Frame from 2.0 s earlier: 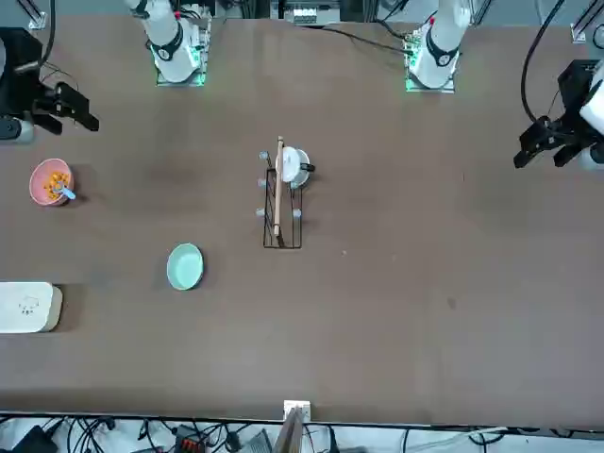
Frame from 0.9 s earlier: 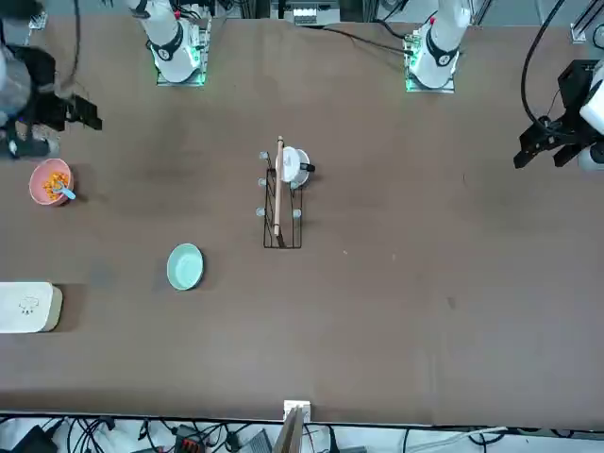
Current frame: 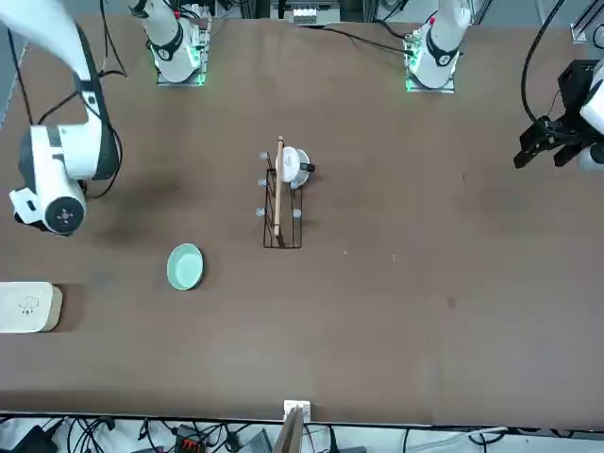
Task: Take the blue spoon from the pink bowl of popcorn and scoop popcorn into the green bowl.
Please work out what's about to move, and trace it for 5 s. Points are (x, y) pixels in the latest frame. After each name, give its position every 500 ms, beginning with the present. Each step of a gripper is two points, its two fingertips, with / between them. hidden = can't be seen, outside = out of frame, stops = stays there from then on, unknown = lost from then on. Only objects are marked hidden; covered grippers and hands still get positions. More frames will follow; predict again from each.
left gripper: (83, 192)/(51, 187) (68, 179)/(46, 176) (65, 181)/(51, 179) (63, 183)/(55, 185) (63, 184)/(56, 189) (63, 185)/(57, 189) (64, 185)/(58, 190) (63, 187)/(59, 190) (62, 189)/(59, 191) (62, 187)/(59, 189) (59, 183)/(56, 186)

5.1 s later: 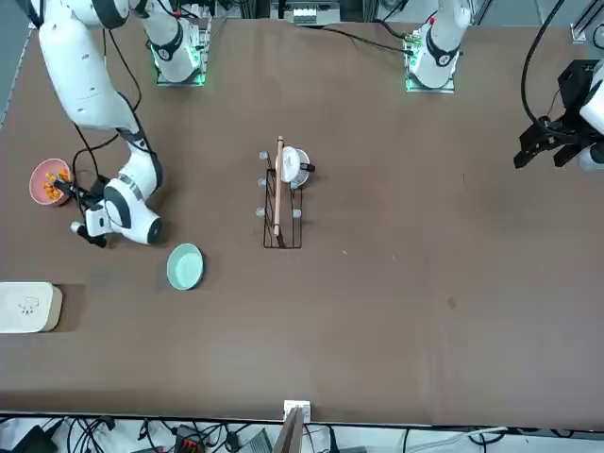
blue spoon: (59, 183) (53, 192) (62, 200) (89, 208) (124, 220) (155, 239) (168, 252) (185, 254) (186, 256) hidden hidden
orange popcorn piece: (48, 176) (41, 183) (51, 193) (78, 201) (112, 218) (142, 239) (156, 256) (176, 259) (178, 271) hidden hidden
orange popcorn piece: (52, 176) (44, 184) (55, 193) (82, 203) (117, 219) (147, 240) (161, 255) (182, 258) hidden hidden hidden
left gripper: (58, 182)/(55, 185) (53, 193)/(50, 195) (59, 203)/(57, 207) (87, 210)/(84, 214) (123, 220)/(122, 224) (155, 235)/(156, 240) (168, 249)/(169, 253) (186, 250)/(188, 255) (184, 247)/(188, 252) (170, 242)/(173, 245) (142, 235)/(143, 239)

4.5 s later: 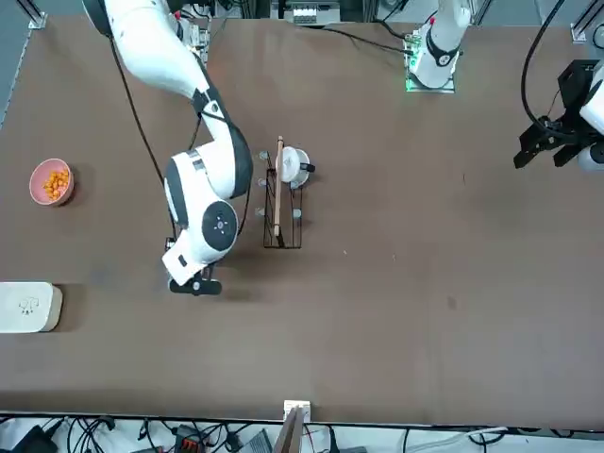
blue spoon: hidden hidden (120, 226) (75, 210) (56, 192) (56, 185) (59, 182) hidden hidden hidden hidden
left gripper: (170, 242)/(173, 245) (142, 235)/(143, 239) (113, 227)/(113, 232) (70, 212)/(68, 217) (46, 193)/(44, 196) (46, 181)/(43, 186) (49, 177)/(45, 185) (55, 178)/(44, 180) (60, 179)/(43, 174) (101, 194)/(65, 190) (104, 180)/(66, 179)

